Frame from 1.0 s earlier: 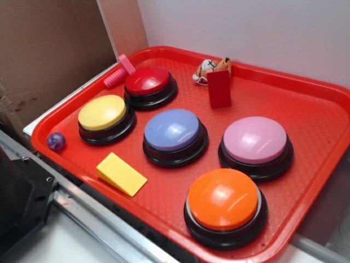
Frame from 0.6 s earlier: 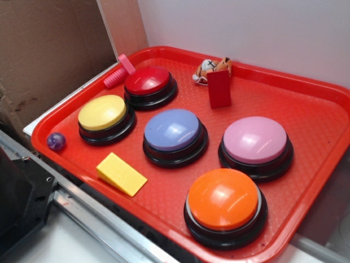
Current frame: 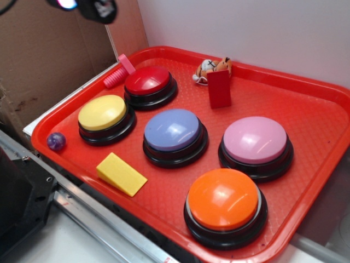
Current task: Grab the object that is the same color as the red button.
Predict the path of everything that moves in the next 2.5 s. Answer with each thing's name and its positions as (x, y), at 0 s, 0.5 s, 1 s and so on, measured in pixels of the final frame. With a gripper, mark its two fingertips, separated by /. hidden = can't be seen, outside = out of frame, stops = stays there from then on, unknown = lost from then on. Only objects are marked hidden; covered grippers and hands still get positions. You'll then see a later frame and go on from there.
red wedge block: (219, 89) (219, 89) (219, 89) (219, 89) (219, 89) (208, 94)
robot's right gripper: (82, 9)/(112, 19) (166, 37)/(191, 59) (216, 65)/(237, 88) (219, 82)/(238, 105) (222, 87)/(235, 102) (212, 92)/(221, 102)

